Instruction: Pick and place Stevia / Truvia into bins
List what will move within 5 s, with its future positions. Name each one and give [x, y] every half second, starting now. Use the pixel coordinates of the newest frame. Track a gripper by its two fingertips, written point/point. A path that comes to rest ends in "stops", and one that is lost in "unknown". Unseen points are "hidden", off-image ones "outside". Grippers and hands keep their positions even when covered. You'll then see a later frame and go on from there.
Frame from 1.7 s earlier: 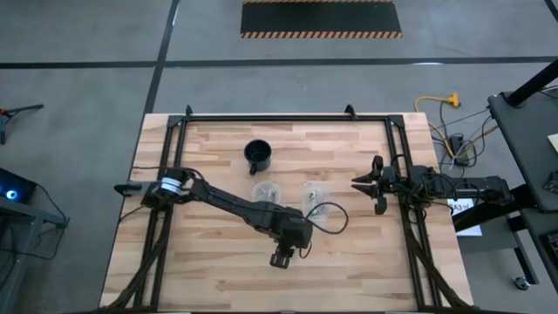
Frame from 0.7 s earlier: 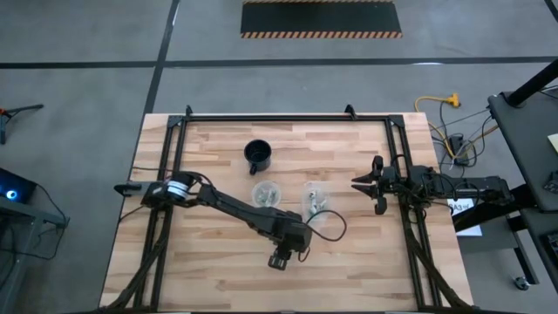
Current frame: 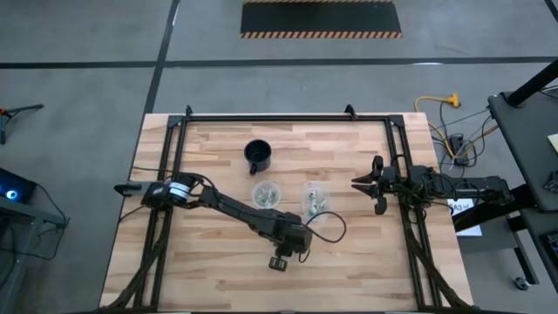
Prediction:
robot's left gripper: [290, 250]/[290, 252] [298, 240]/[298, 240] [290, 204]/[290, 204] [270, 198]/[270, 198] [269, 194]/[270, 194] [266, 191]/[273, 192] [284, 192]/[292, 198] [292, 195]/[294, 202] [271, 166]/[274, 173] [241, 162]/[243, 169] [222, 160]/[222, 167]

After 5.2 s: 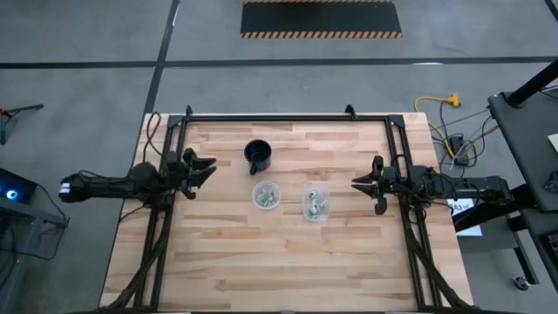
robot's left gripper: [219, 162]/[220, 169] [221, 167]/[222, 175] [222, 171]/[222, 180] [221, 186]/[220, 196] [224, 191]/[222, 200] stops

